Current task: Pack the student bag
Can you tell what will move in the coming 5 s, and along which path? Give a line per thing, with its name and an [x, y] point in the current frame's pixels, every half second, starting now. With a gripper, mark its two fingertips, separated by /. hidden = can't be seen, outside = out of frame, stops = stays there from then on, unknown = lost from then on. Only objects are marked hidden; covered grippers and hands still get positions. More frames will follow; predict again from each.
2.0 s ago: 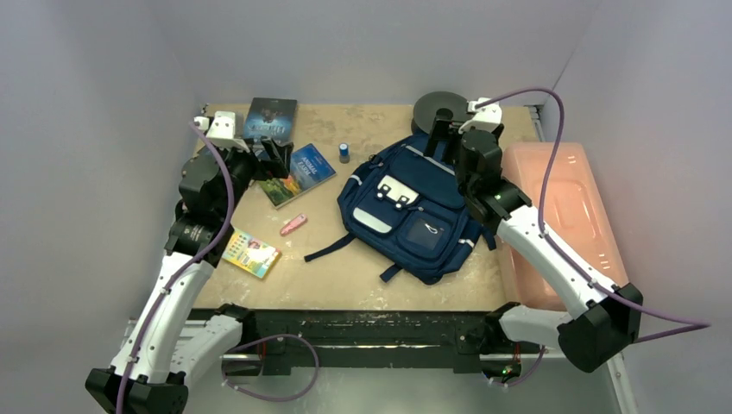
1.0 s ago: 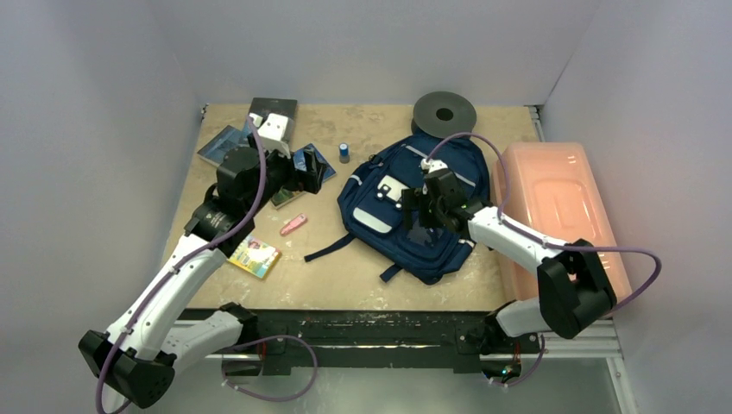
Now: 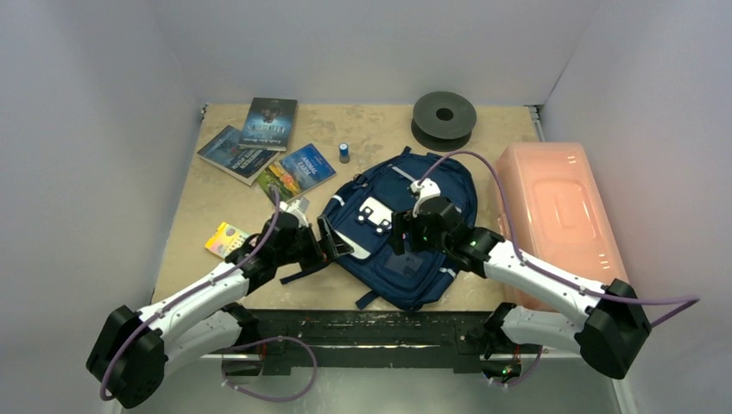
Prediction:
robot's left gripper: [330, 259]/[352, 249] [344, 251]/[360, 240] [336, 249]/[356, 237] [334, 255]/[356, 240] [344, 236]/[368, 225] [363, 222]/[387, 214] [371, 229]/[393, 222] [369, 233]/[387, 226] [363, 231]/[378, 221] [364, 231]/[379, 221] [339, 222]/[361, 215]
robot's right gripper: [389, 239]/[414, 231] [390, 234]/[413, 224] [393, 229]/[408, 222] [399, 222]/[406, 218] [407, 213]/[409, 212] [409, 218]/[420, 218] [407, 231]/[414, 231] [413, 232]/[413, 232] [429, 239]/[429, 239] [444, 245]/[444, 245] [412, 215]/[440, 215]

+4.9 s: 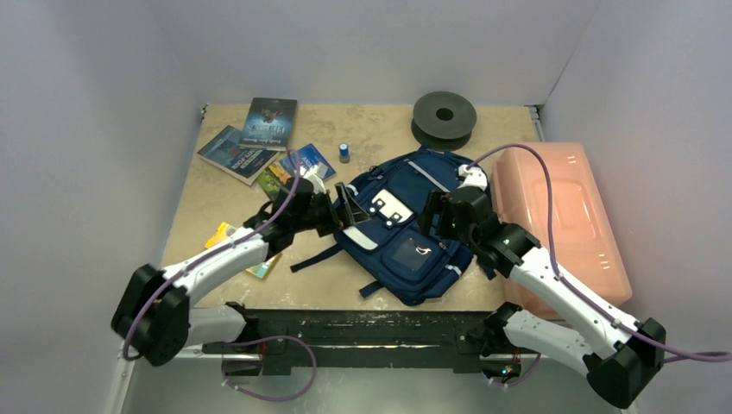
small pink eraser-like stick: hidden hidden [294, 224] [294, 224] [301, 230] [307, 235] [316, 224] [348, 216] [372, 209] [377, 203] [381, 197]
robot's left gripper: [347, 225]/[369, 217] [274, 236]/[307, 228] [281, 218]/[311, 217] [289, 219]/[317, 222] [302, 226]/[317, 227] [308, 229]/[315, 229] [304, 213]/[311, 213] [343, 224]/[345, 219] [373, 213]/[372, 206] [374, 205]/[372, 198] [378, 200]/[376, 193]
robot's right gripper: [418, 218]/[446, 221] [361, 242]/[383, 232] [367, 240]/[389, 229] [370, 242]/[392, 231] [371, 242]/[392, 232] [374, 244]/[395, 233] [378, 247]/[400, 237] [359, 238]/[377, 224] [369, 219]/[390, 209] [372, 204]/[386, 199] [376, 201]/[380, 199]

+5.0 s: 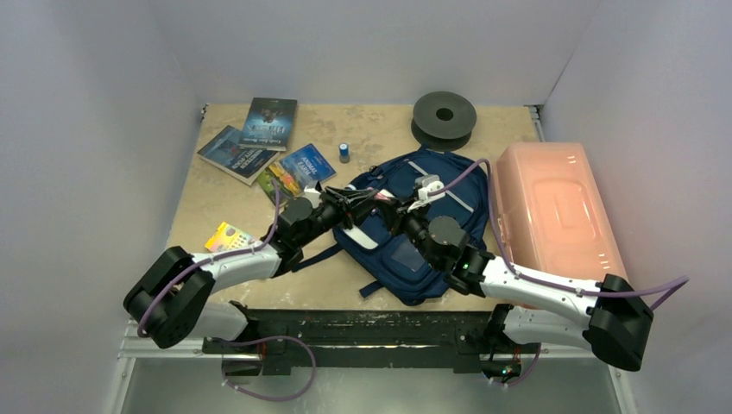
navy blue backpack: [412, 225] [412, 225] [412, 225] [412, 225] [412, 225] [412, 225] [412, 225] [410, 226] [400, 231] [382, 234] [382, 234]
small pink eraser-like stick: [381, 197] [392, 193] [428, 217] [447, 222] [449, 222] [445, 224] [435, 232] [424, 236] [416, 230] [410, 242] [405, 239]
robot's left gripper: [380, 199]/[378, 192] [378, 227]/[376, 198] [379, 228]/[401, 223] [396, 220]/[414, 236] [424, 221]/[436, 235] [425, 232]/[433, 247] [408, 237]/[418, 248] [386, 246]/[401, 254] [365, 247]/[381, 254] [348, 246]/[368, 249] [363, 253]/[381, 244]
robot's right gripper: [377, 200]/[381, 198] [398, 199]/[403, 198] [434, 225]/[438, 225] [447, 218]/[451, 219] [453, 219]/[457, 219] [445, 222]/[449, 222] [434, 227]/[438, 227] [420, 237]/[424, 236] [417, 228]/[421, 227] [411, 241]/[415, 240] [406, 235]/[410, 234]

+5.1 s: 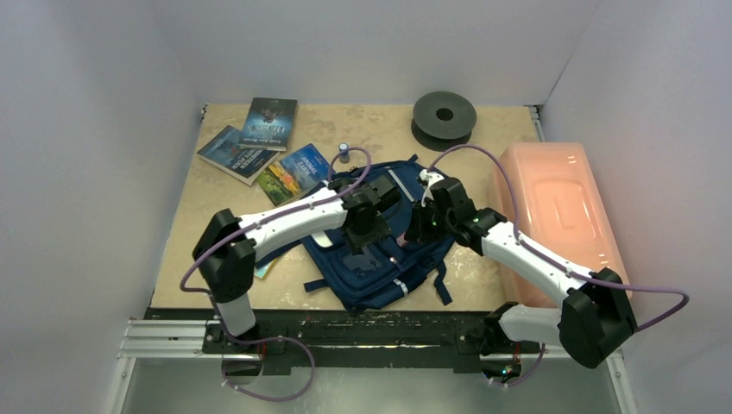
small pink eraser-like stick: [404, 239] [402, 240] [401, 241] [401, 243] [393, 248] [386, 245] [392, 246] [393, 247] [386, 260] [381, 270] [382, 270]
robot's left gripper: [364, 252]/[381, 242] [358, 257]/[377, 246] [356, 259]/[374, 248] [362, 256]/[369, 251] [367, 248]/[368, 248] [370, 248]/[371, 248] [376, 247]/[377, 246] [378, 246]/[379, 246] [380, 247]/[381, 247] [384, 247]/[387, 245] [371, 233]/[400, 227]
robot's right gripper: [407, 236]/[410, 235] [405, 237]/[409, 236] [405, 238]/[408, 237] [404, 240]/[407, 240] [396, 246]/[398, 246] [386, 247]/[388, 247] [391, 237]/[402, 235] [400, 232]/[404, 232] [393, 257]/[393, 257] [402, 242]/[404, 242] [404, 251]/[413, 250]

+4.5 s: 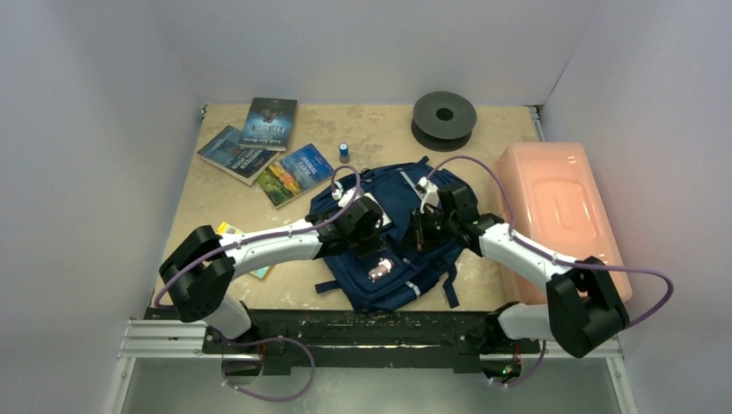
robot's left gripper: [383, 247]/[385, 246] [375, 240]/[403, 231] [376, 249]/[397, 251] [403, 263]/[410, 262] [388, 259]/[394, 258] [379, 267]/[382, 266] [380, 268]/[383, 267] [383, 273]/[386, 272] stops
robot's right gripper: [398, 248]/[399, 247] [405, 244]/[411, 243] [406, 265]/[419, 263] [405, 266]/[416, 265] [406, 267]/[407, 267] [402, 273]/[409, 272] [403, 271]/[403, 271] [399, 262]/[399, 262] [389, 254]/[389, 254] [390, 264]/[401, 265] [393, 269]/[399, 271]

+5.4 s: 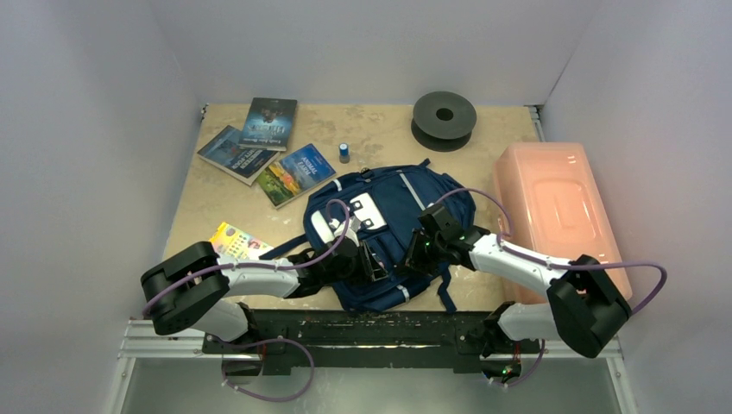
robot's left gripper: [383, 275]/[387, 274] [384, 275]/[388, 274] [387, 272]/[396, 273] [393, 275]/[402, 277] [396, 275]/[398, 276] [392, 252]/[394, 252] [388, 259]/[405, 267] [369, 259]/[392, 269] [362, 269]/[382, 271] [374, 265]/[388, 263] [376, 268]/[387, 265]
robot's right gripper: [396, 272]/[396, 272] [396, 263]/[396, 263] [406, 263]/[406, 263] [407, 267]/[407, 267] [407, 267]/[407, 267] [407, 267]/[407, 267] [407, 266]/[409, 266] [397, 275]/[410, 273] [402, 272]/[409, 269] [399, 269]/[399, 269] [396, 258]/[411, 257]

